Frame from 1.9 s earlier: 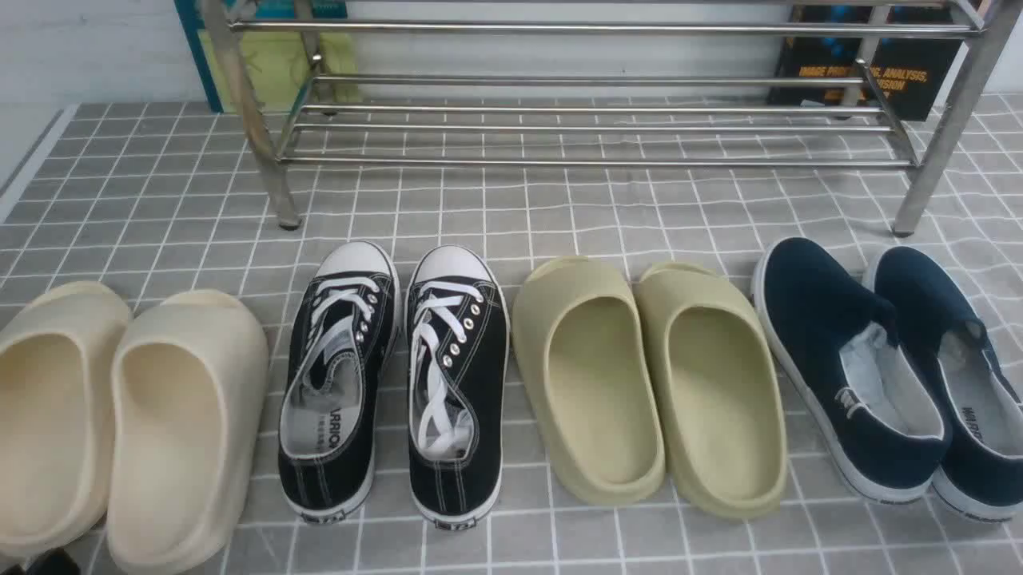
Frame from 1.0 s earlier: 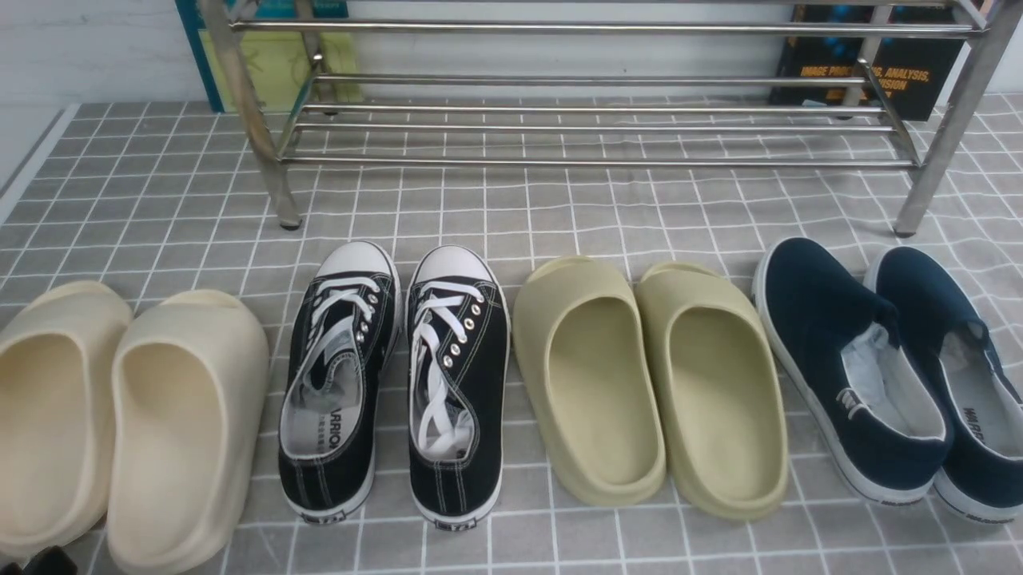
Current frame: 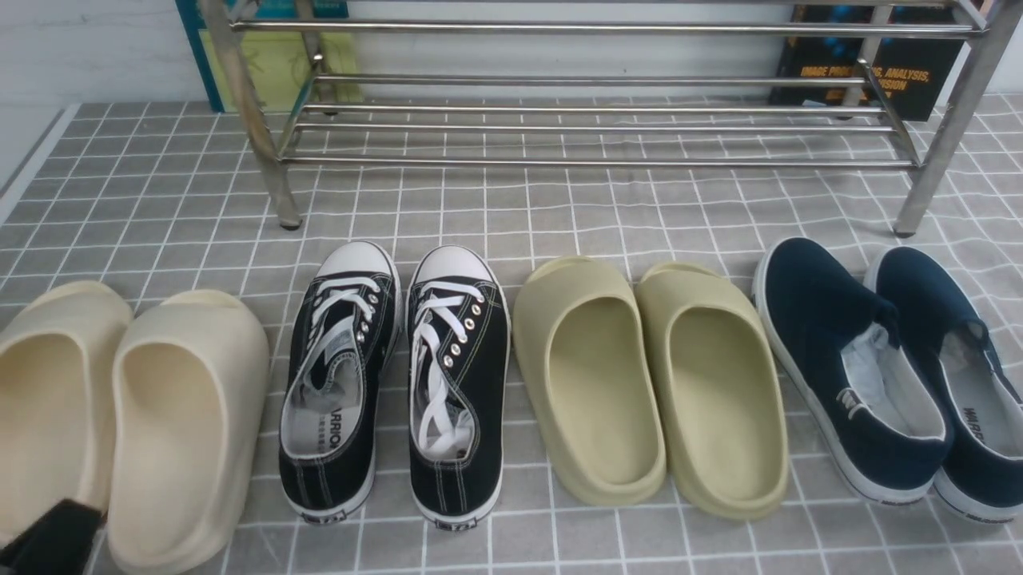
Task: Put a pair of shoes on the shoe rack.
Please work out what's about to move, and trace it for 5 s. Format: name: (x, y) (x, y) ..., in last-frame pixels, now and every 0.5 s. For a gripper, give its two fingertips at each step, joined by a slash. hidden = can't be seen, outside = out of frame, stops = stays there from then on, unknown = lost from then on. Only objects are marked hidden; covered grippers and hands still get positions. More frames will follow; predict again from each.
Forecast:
black lace-up sneaker: (337, 383) (337, 383) (337, 383) (337, 383) (337, 383) (346, 352) (358, 221) (347, 152) (384, 128) (384, 107) (387, 123)
robot's left gripper: (55, 540)/(66, 514) (49, 502)/(31, 473) outside (151, 416)/(165, 415) (264, 418)/(330, 412) (307, 433)/(312, 433) (297, 250)/(297, 250) (311, 182)/(311, 182) (350, 145)/(350, 145) (359, 134)/(362, 133) (307, 102)/(343, 91)

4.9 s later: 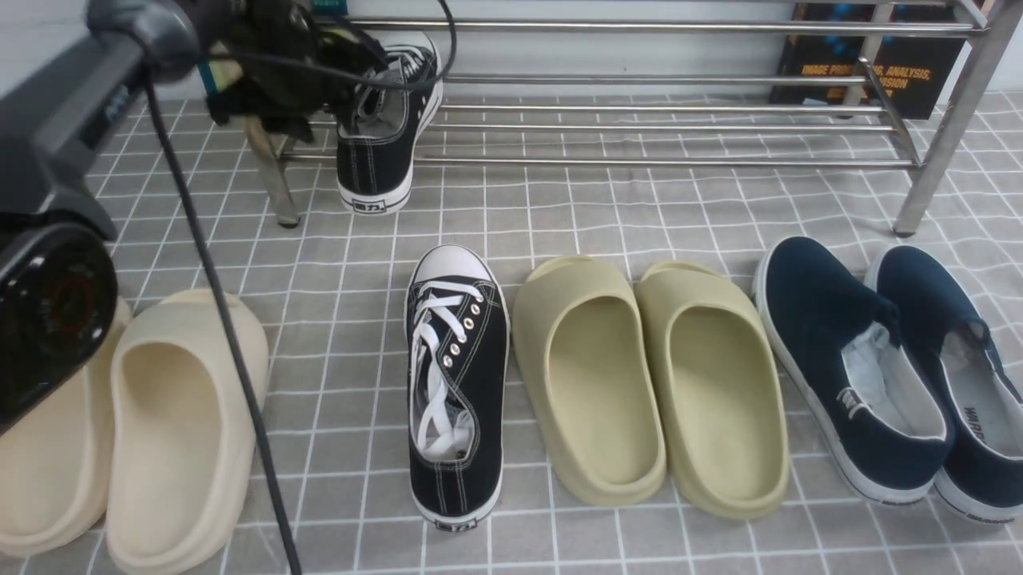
black lace-up sneaker: (457, 387) (457, 387) (457, 387) (457, 387) (457, 387) (475, 270) (479, 209) (484, 147) (481, 117) (479, 124) (478, 129)
robot's left gripper: (330, 121)/(363, 108) (275, 40)/(314, 34) (380, 380)/(417, 379) (412, 429)/(446, 426) (437, 426)/(438, 426) (437, 306)/(437, 306) (457, 191)/(458, 191) (479, 155)/(479, 155) (470, 125)/(472, 124) (429, 70)/(453, 63) outside

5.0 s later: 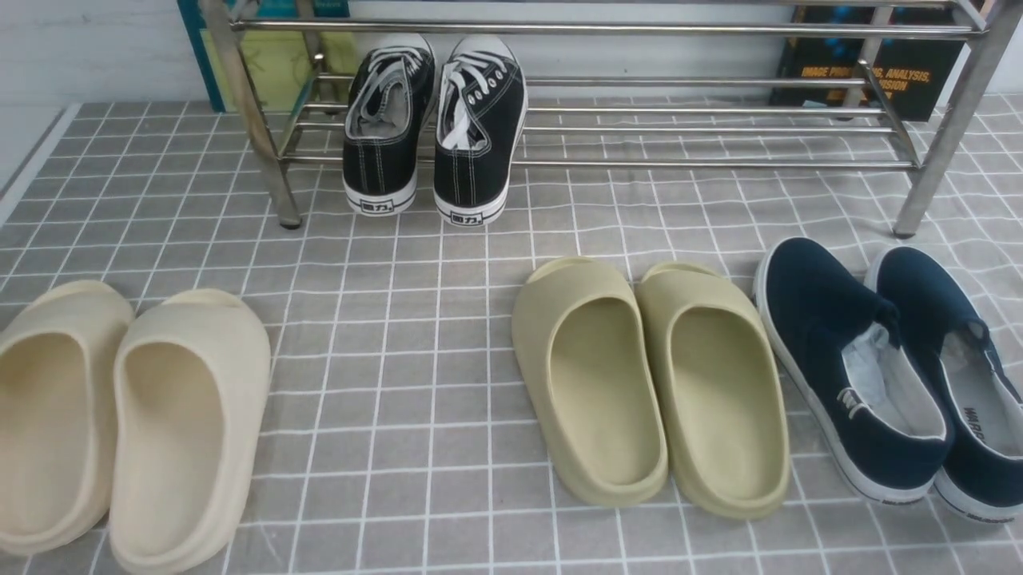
robot's left gripper: outside outside outside outside outside (46, 559)/(46, 559) (50, 571)/(50, 571) stops

